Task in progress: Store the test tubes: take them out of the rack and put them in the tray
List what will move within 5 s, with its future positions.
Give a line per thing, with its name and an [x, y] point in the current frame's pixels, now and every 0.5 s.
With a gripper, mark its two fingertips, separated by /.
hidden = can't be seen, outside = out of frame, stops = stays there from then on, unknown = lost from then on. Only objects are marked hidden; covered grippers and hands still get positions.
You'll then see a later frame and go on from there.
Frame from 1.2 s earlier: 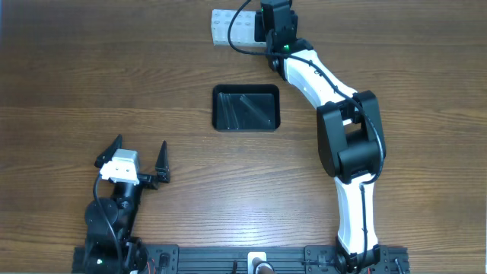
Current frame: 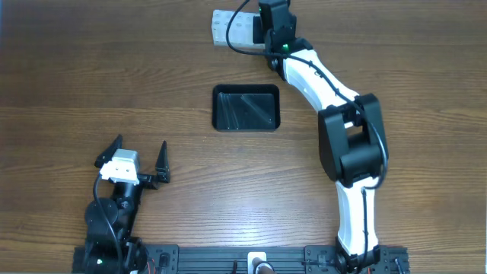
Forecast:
clear test tube: hidden hidden [267, 106] [266, 110] [265, 116] [263, 115] [261, 109] stops
clear test tube: [256, 110] [256, 110] [256, 110] [256, 110] [252, 111] [248, 113] [245, 115] stops
right gripper: [264, 27]/[272, 27] [264, 57]/[272, 58] [265, 88]/[272, 90] [263, 107]/[271, 110] [261, 112]/[269, 115] [258, 107]/[270, 111] [255, 98]/[272, 105] [284, 97]/[313, 103] [321, 97]/[364, 101] [338, 110]/[386, 115] [342, 133]/[389, 138]

